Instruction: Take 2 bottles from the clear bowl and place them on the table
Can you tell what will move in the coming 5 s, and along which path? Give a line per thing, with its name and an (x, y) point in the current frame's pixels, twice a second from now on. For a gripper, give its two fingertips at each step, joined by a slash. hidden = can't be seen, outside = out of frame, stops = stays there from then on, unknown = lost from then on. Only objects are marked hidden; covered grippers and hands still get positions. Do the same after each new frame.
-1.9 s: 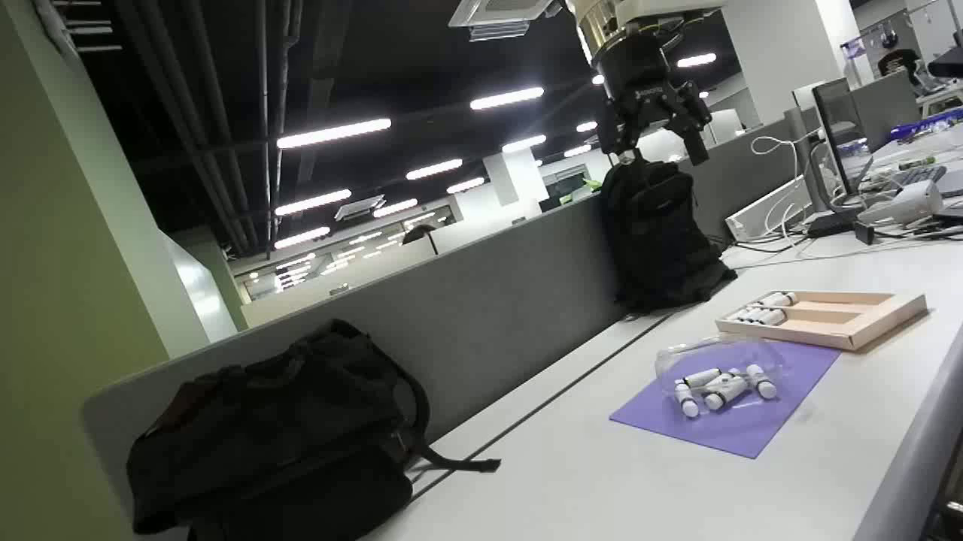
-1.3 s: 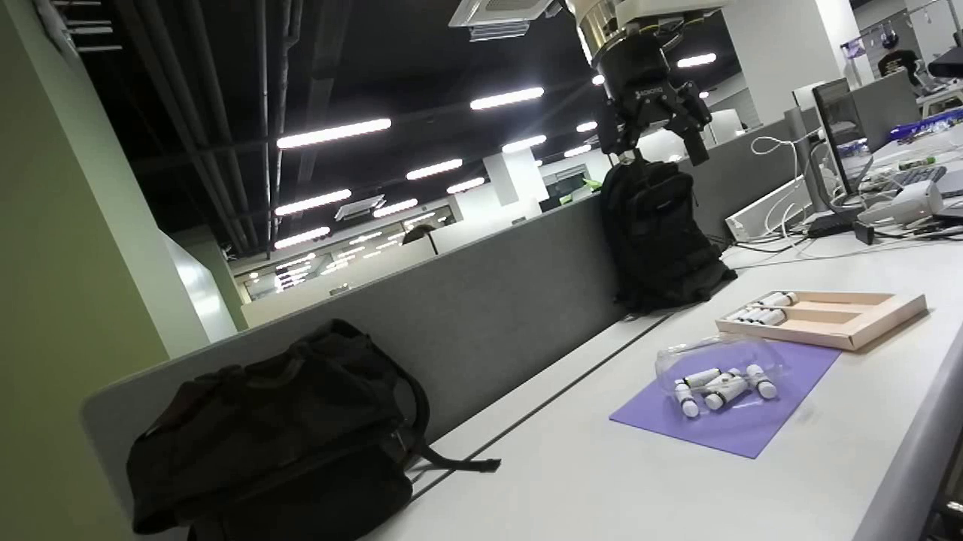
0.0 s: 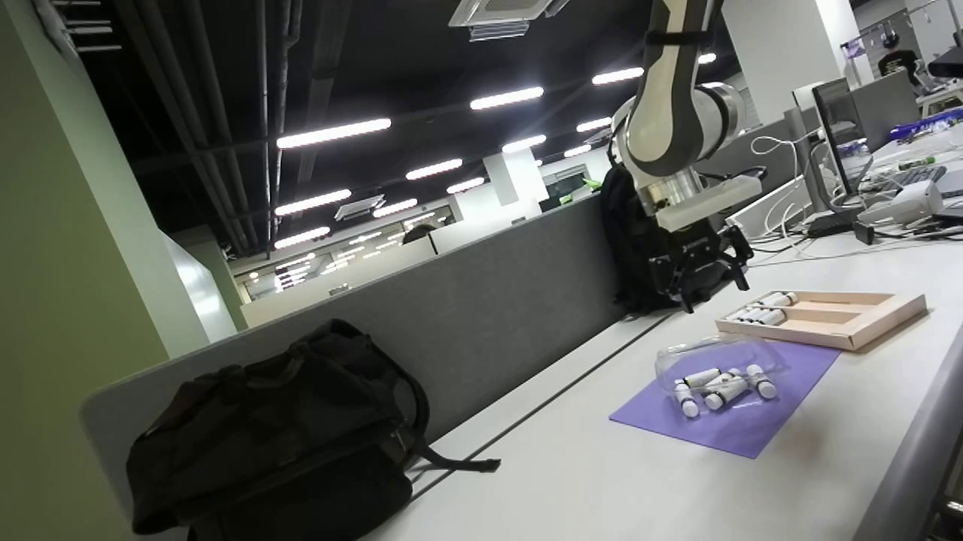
gripper: (740, 289)/(691, 310) (748, 321)/(693, 337) (751, 337)/(694, 344) (749, 337)/(692, 343) (737, 355)/(684, 350) (739, 380)/(693, 369) (739, 395)/(697, 382) (734, 398)/(693, 385) (735, 398)/(692, 385) (748, 405)/(700, 396) (751, 406)/(713, 402)

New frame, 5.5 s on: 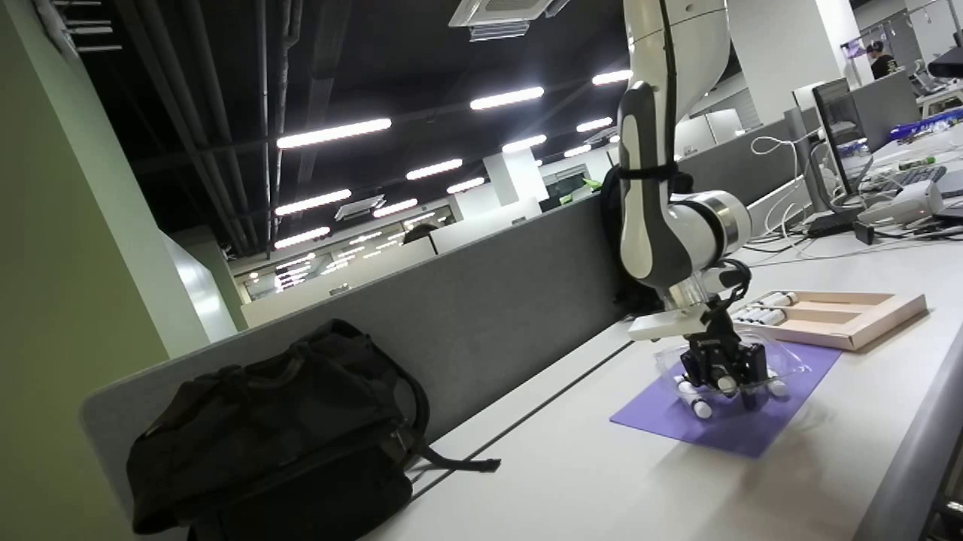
small white-capped bottle: (733, 382) (721, 368) (709, 354) (703, 313) (723, 277) (742, 269) (752, 271) (762, 273) (746, 259) (730, 243) (729, 244)
gripper: (753, 407)/(738, 406) (742, 403)/(742, 403) (728, 392)/(728, 392) (703, 340)/(703, 340) (728, 298)/(728, 298) (762, 300)/(762, 300) (764, 303)/(764, 303) (766, 300)/(766, 300) (742, 273)/(742, 273) (735, 266)/(735, 266) (735, 266)/(735, 266)

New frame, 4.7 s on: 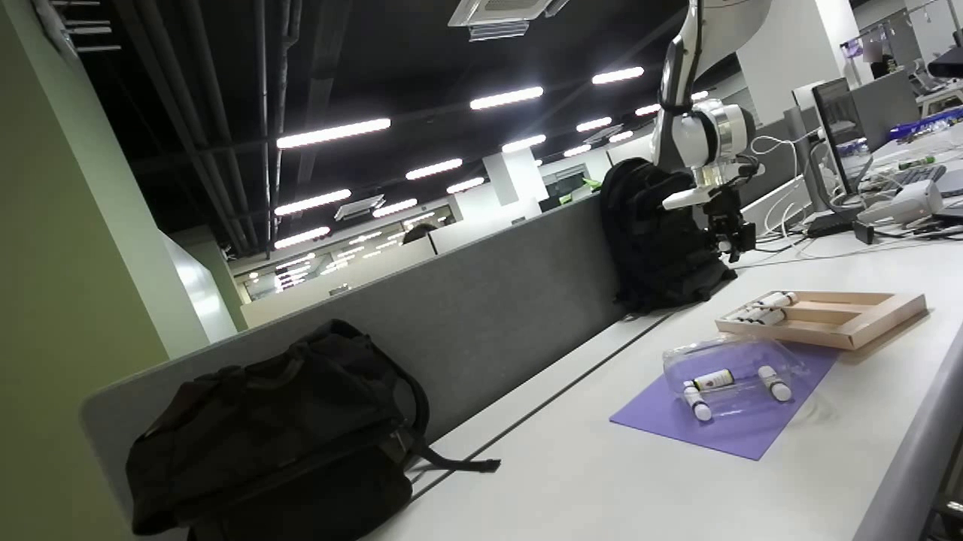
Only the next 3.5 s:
small white-capped bottle: (730, 243) (726, 245) (703, 259) (668, 287) (666, 309) (672, 317) (678, 322) (688, 329)
gripper: (735, 266)/(735, 266) (735, 266)/(735, 266) (708, 281)/(708, 281) (670, 309)/(670, 309) (674, 332)/(674, 332) (682, 339)/(682, 339) (688, 342)/(680, 343) (691, 334)/(672, 337)

